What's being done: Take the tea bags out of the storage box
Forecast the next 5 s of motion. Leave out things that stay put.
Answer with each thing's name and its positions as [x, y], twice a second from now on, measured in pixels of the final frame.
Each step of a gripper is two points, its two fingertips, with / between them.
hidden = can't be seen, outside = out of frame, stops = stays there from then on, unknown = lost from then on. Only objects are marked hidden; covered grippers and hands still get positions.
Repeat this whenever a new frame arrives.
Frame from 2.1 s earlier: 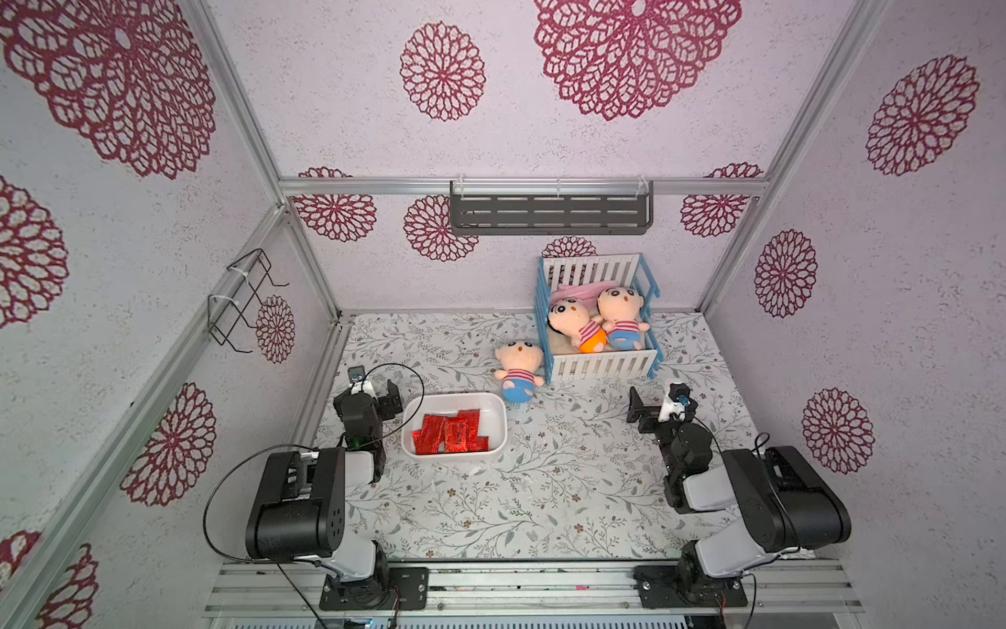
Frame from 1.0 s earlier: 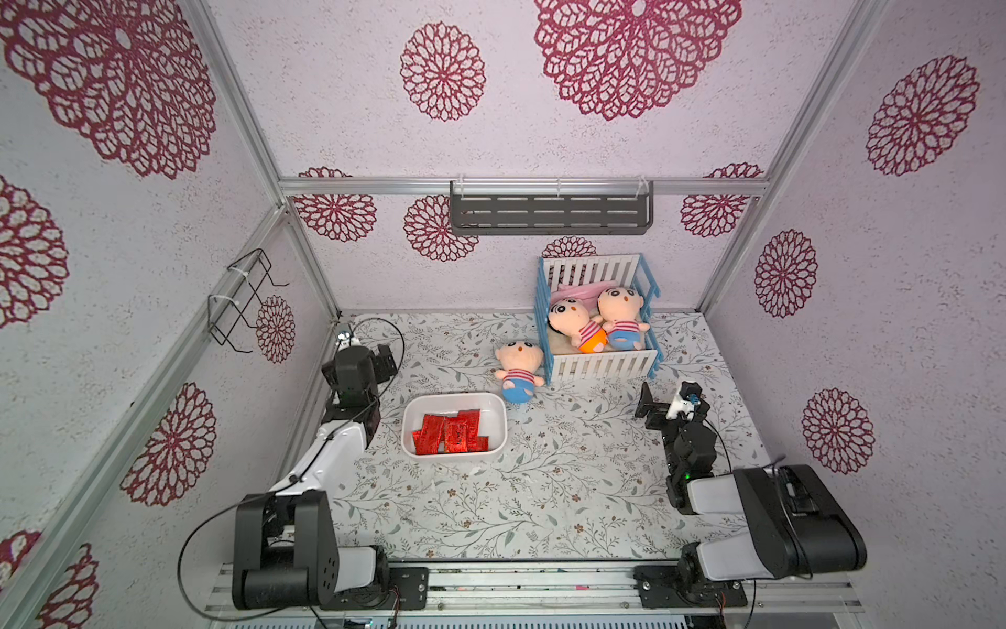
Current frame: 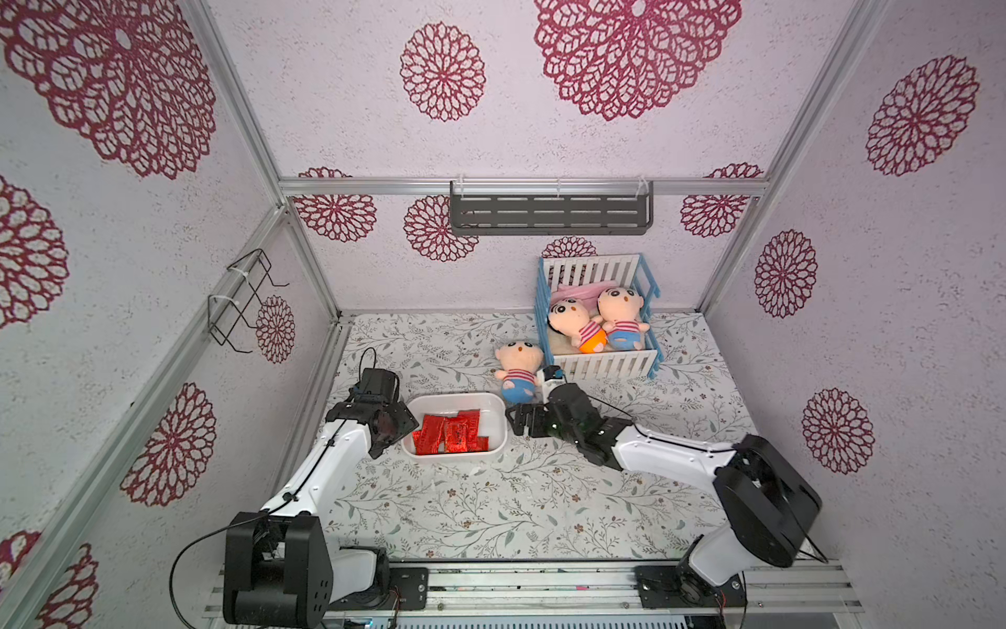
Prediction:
red tea bag: [468, 425] [468, 425] [464, 399] [465, 421] [467, 428] [465, 428] [483, 413] [519, 390] [562, 407] [559, 414] [558, 414]
red tea bag: [467, 434] [467, 434] [464, 407] [467, 427] [470, 434] stops
red tea bag: [453, 434] [453, 434] [451, 410] [449, 429] stops
red tea bag: [468, 445] [468, 445] [472, 415] [467, 439] stops
right gripper: [512, 434]/[508, 409] [498, 440]/[494, 417] [498, 437]/[492, 414] [475, 421]/[467, 405] [473, 428]/[465, 416] [473, 431]/[467, 421] [492, 411]/[488, 405] [528, 380]/[525, 376] [572, 399]/[570, 394] [568, 405]/[565, 398] [537, 397]/[530, 384]

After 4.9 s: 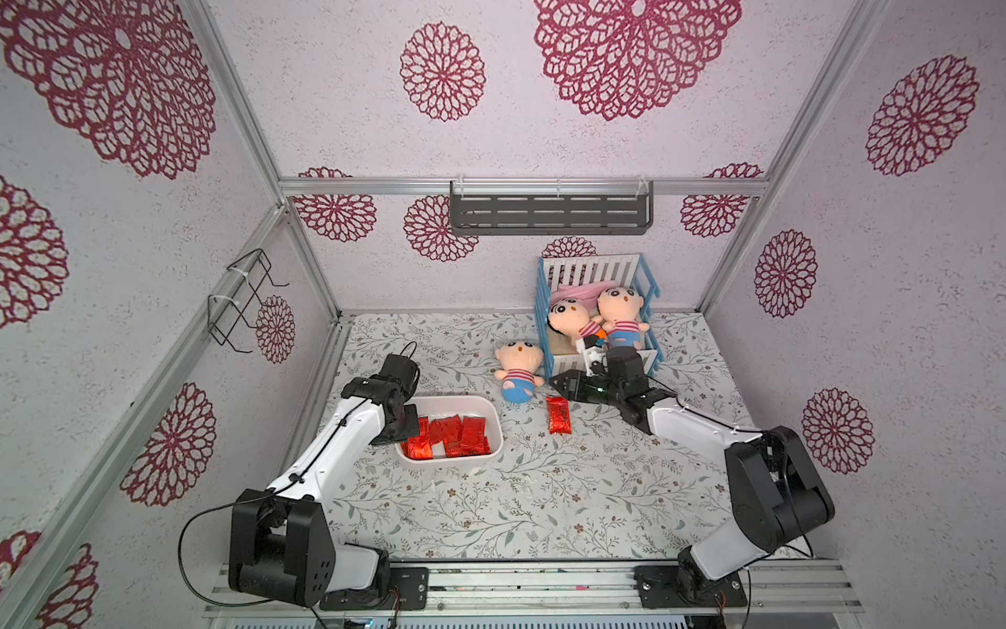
red tea bag: [418, 439] [417, 440] [414, 444] [454, 429] [551, 400] [579, 402] stops
right gripper: [558, 393]/[550, 379] [463, 419]/[456, 407] [436, 436]/[430, 424] [463, 429]/[461, 424] [561, 403]/[559, 398] [589, 405]/[587, 401] stops

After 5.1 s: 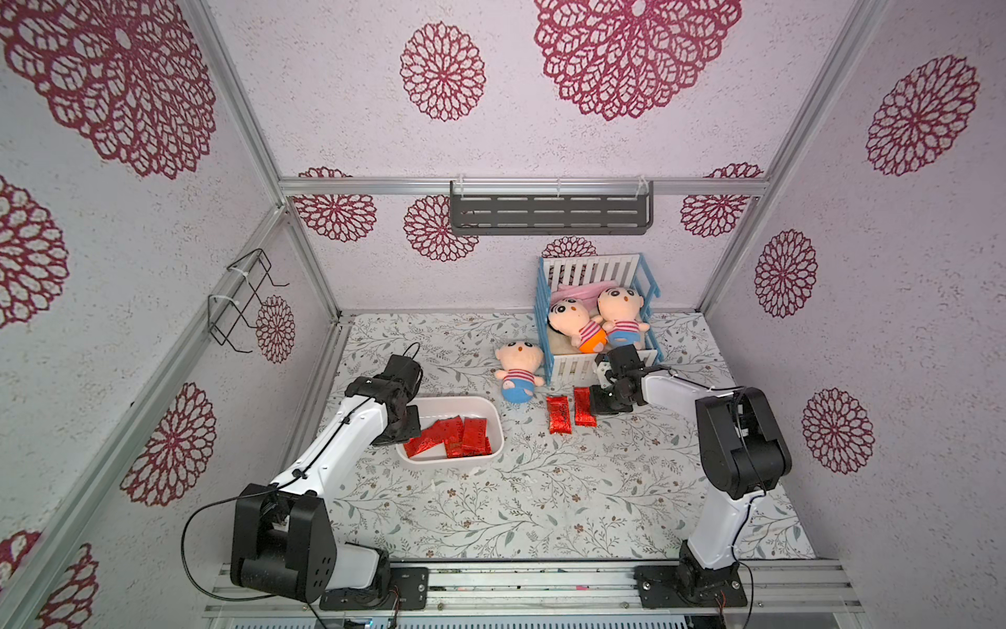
red tea bag: [475, 436] [475, 436] [475, 436] [472, 436] [472, 436] [471, 436] [470, 437] [486, 426] [555, 404] [619, 426] hidden
right gripper: [593, 409]/[591, 399] [584, 408]/[580, 394] [570, 402]/[564, 389] [491, 421]/[483, 410] [455, 438]/[464, 431] [450, 445]/[465, 439] [455, 446]/[464, 443] [473, 432]/[480, 429] [546, 407]/[552, 404] [611, 426]/[617, 425] [604, 426]/[611, 425]

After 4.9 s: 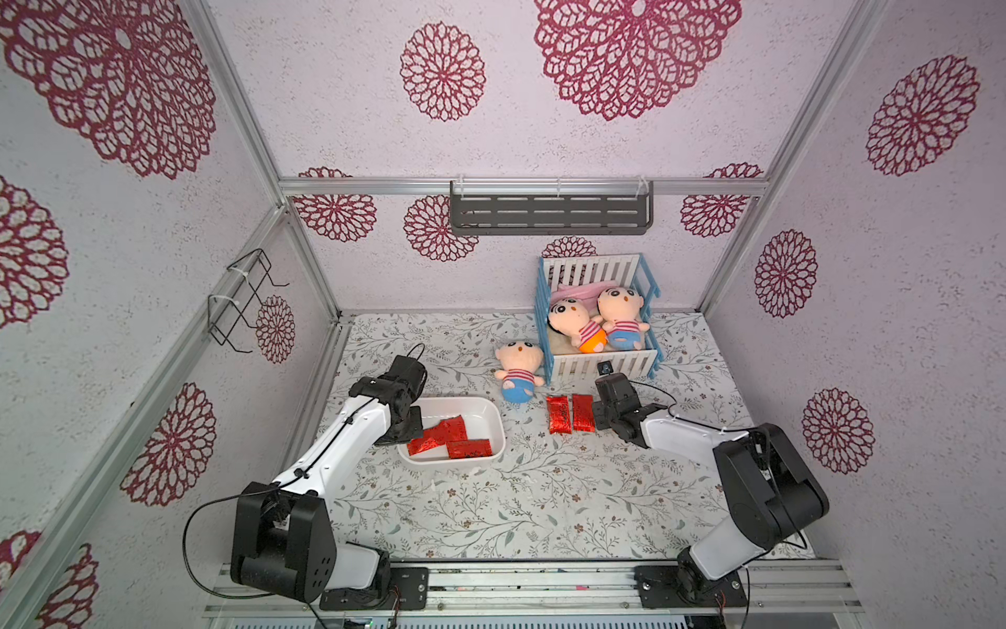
right gripper: [604, 426]/[611, 425] [602, 425]/[612, 423] [598, 423]/[613, 419] [564, 410]/[555, 390] [462, 441]/[453, 431] [450, 439]/[443, 429] [445, 437]/[439, 429] [451, 431]/[446, 424] stops

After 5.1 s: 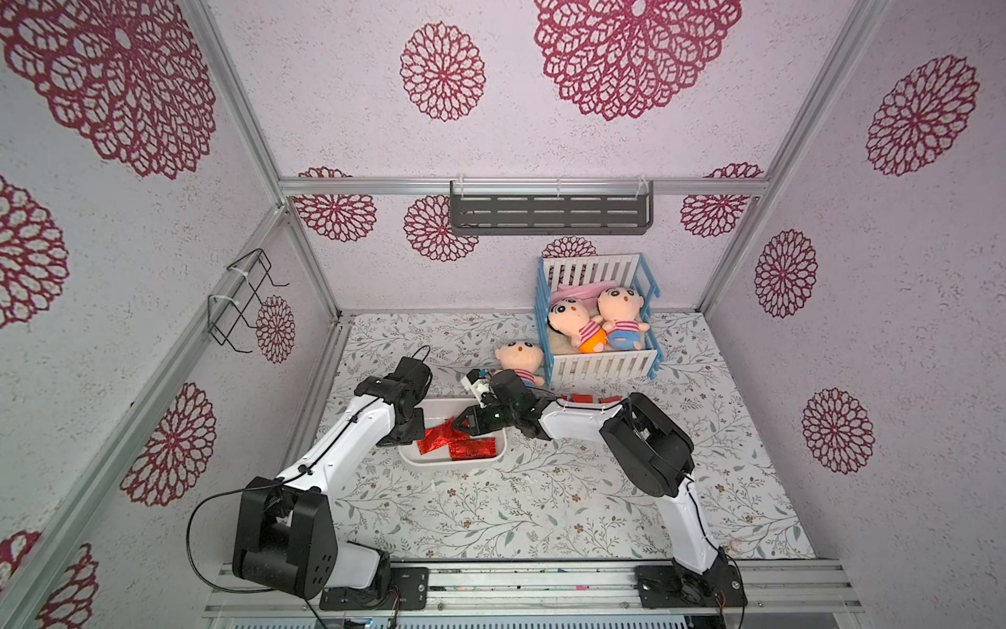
red tea bag: [437, 437] [461, 398] [510, 405] [545, 439] [558, 467] [555, 469] [555, 473] [555, 473] [555, 475] [556, 472] [561, 465]
right gripper: [456, 428]/[453, 423] [478, 390]/[475, 385] [524, 397]/[521, 392] [557, 436]/[552, 429] [564, 458]/[559, 453] [563, 458]/[556, 453] [564, 460]/[554, 452] [559, 455]/[548, 434] [551, 476]/[549, 458] [545, 482]/[561, 477] [551, 479]/[564, 471]

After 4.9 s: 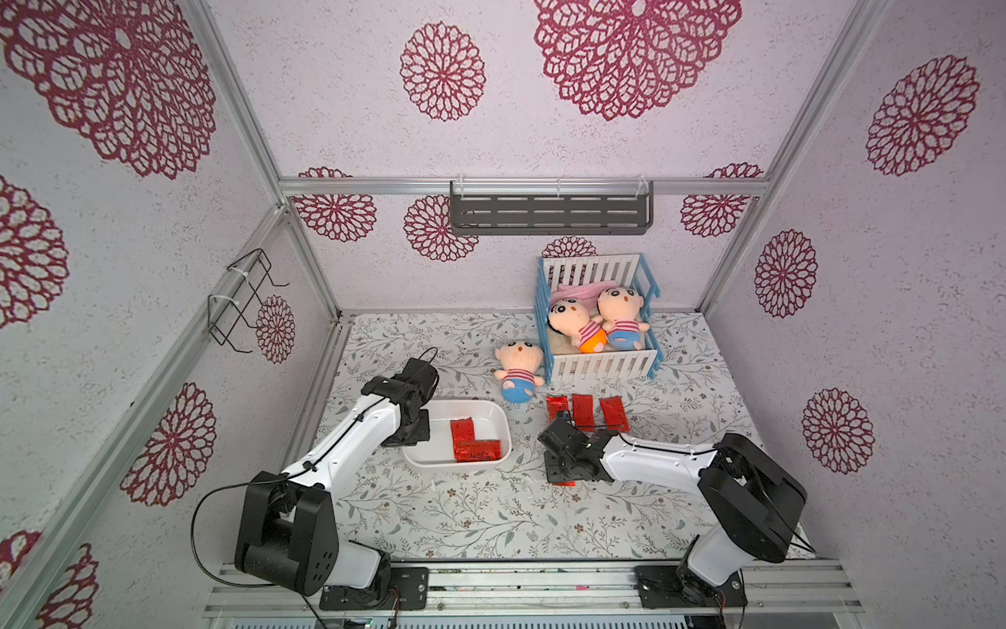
red tea bag: [464, 439] [464, 439] [464, 439] [464, 439] [464, 440] [457, 440] [462, 421] [488, 408] [562, 436] [595, 455] [593, 461]
right gripper: [552, 480]/[567, 475] [550, 477]/[552, 455] [542, 455]/[535, 430] [483, 437]/[475, 420] [476, 437]/[468, 421] [470, 434]/[465, 428] [472, 414]/[469, 409] [497, 398]/[494, 394] [572, 429]/[570, 423] [606, 448]/[604, 442] [602, 455]/[601, 449]

